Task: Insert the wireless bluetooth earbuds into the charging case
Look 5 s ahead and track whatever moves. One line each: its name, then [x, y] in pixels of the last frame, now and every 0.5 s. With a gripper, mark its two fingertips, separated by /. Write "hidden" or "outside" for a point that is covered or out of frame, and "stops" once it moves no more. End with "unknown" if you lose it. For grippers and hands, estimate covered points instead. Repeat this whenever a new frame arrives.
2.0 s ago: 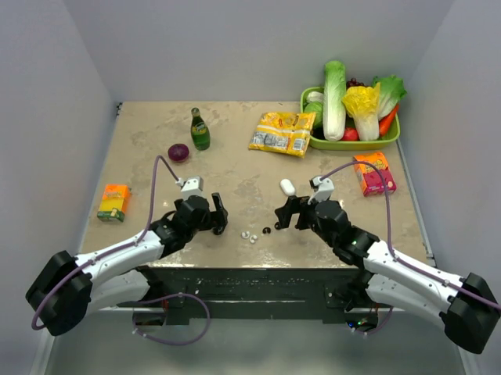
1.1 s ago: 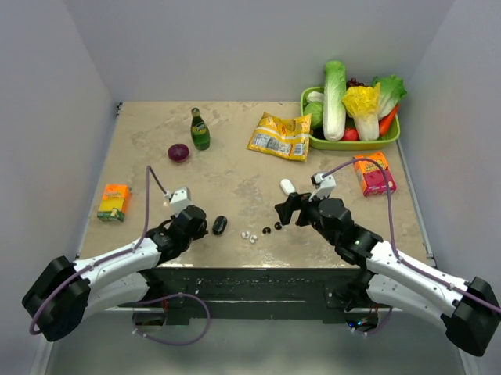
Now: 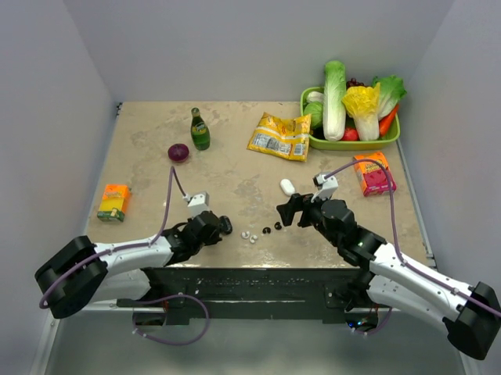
black charging case: [225, 225] [230, 223] [235, 220] [235, 220] [234, 220] hidden hidden hidden hidden hidden hidden
robot's left gripper: [218, 230]/[218, 230] [223, 228]/[223, 228] [228, 223]/[228, 223] [220, 215]/[233, 215] [218, 206]/[242, 214] [224, 211]/[245, 223] [223, 212]/[245, 224] [225, 213]/[246, 226] [227, 213]/[246, 225] [226, 214]/[244, 222] [226, 209]/[245, 212]

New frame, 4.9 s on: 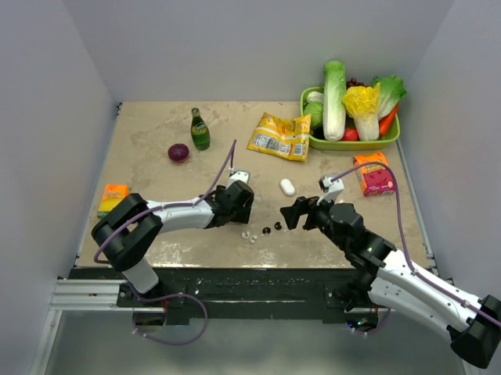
black charging case: hidden hidden hidden hidden hidden hidden [233, 211] [242, 221] [246, 226] stops
robot's left gripper: [225, 210]/[244, 214] [222, 207]/[246, 211] [221, 206]/[246, 211] [226, 207]/[248, 214] [227, 208]/[248, 215] [228, 209]/[246, 215] [230, 195]/[248, 205] [238, 212]/[250, 229] [244, 216]/[254, 236] stops
robot's right gripper: [281, 209]/[304, 203] [281, 208]/[304, 202] [281, 208]/[304, 202] [282, 208]/[305, 202] [282, 208]/[305, 202] [282, 208]/[305, 202] [274, 197]/[297, 190] [257, 209]/[278, 196] [247, 221]/[266, 208] [244, 225]/[262, 212] [244, 223]/[262, 212]

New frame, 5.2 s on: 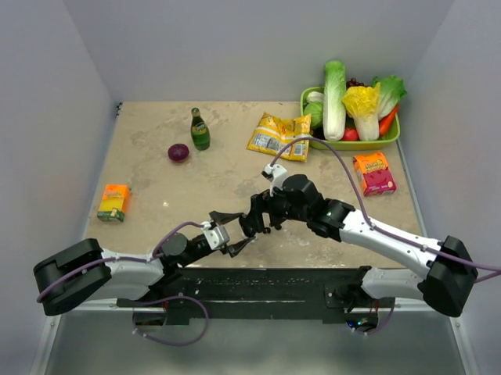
robot's left gripper: [245, 214]/[255, 235] [244, 213]/[255, 234] [243, 212]/[254, 232] [243, 211]/[254, 232] [243, 211]/[254, 231] [244, 209]/[256, 229] [240, 204]/[257, 229] [238, 205]/[255, 227] [252, 220]/[259, 245] [255, 223]/[260, 241] [258, 227]/[261, 243]
robot's right gripper: [245, 221]/[263, 209] [251, 216]/[269, 205] [246, 217]/[257, 211] [249, 216]/[255, 213] [253, 215]/[253, 214] [255, 211]/[256, 211] [259, 210]/[259, 209] [254, 206]/[255, 206] [256, 212]/[257, 211] [251, 219]/[252, 219] [252, 221]/[252, 220]

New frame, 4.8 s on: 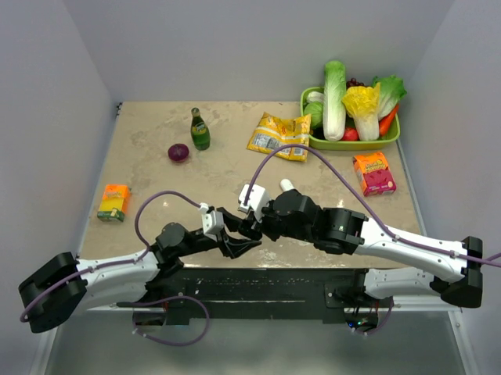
robot's right gripper: [251, 220]/[251, 220] [253, 222]/[253, 221] [254, 223]/[254, 222] [251, 218]/[266, 195] [248, 222]/[259, 203] [248, 226]/[253, 215] [252, 224]/[252, 223] [252, 223]/[253, 223] [256, 223]/[256, 222] [257, 227]/[257, 226] [258, 228]/[258, 227]

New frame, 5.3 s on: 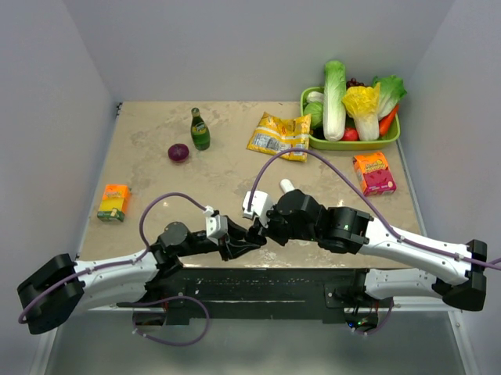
black charging case: [255, 236] [253, 234] [250, 231] [245, 224] [243, 221] [244, 221] [247, 224] [249, 227] stops
robot's left gripper: [258, 236]/[260, 244] [258, 235]/[260, 243] [253, 234]/[255, 242] [247, 225]/[249, 232] [247, 223]/[248, 230] [247, 223]/[249, 230] [249, 227]/[251, 234] stops
robot's right gripper: [258, 229]/[258, 228] [256, 231]/[259, 223] [253, 227]/[265, 205] [269, 204]/[287, 195] [276, 217]/[282, 215] [278, 213]/[287, 211] [279, 215]/[285, 213] [265, 226]/[271, 223] [270, 227]/[276, 225] [272, 224]/[278, 222] [276, 223]/[282, 221]

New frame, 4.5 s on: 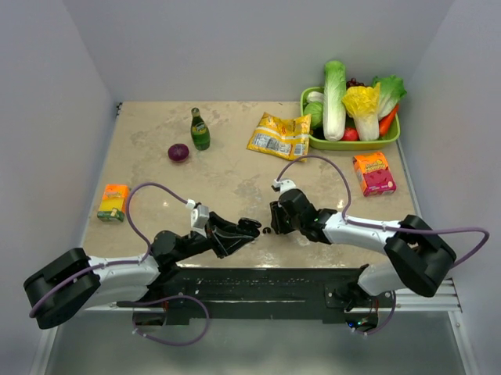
black charging case: [250, 227] [250, 227] [250, 227] [249, 226] [245, 224] [249, 237] [250, 242] stops
robot's left gripper: [252, 230]/[253, 237] [252, 230]/[254, 237] [252, 231]/[254, 237] [251, 229]/[253, 235] [247, 225]/[248, 231] [252, 240]/[252, 247] [253, 248]/[253, 255] stops
robot's right gripper: [272, 224]/[278, 222] [276, 224]/[282, 222] [282, 222]/[282, 222] [278, 201]/[278, 200] [267, 217]/[267, 217] [260, 235]/[260, 235] [256, 239]/[256, 239] [253, 242]/[253, 242] [250, 241]/[250, 241] [249, 241]/[249, 241] [246, 243]/[246, 243]

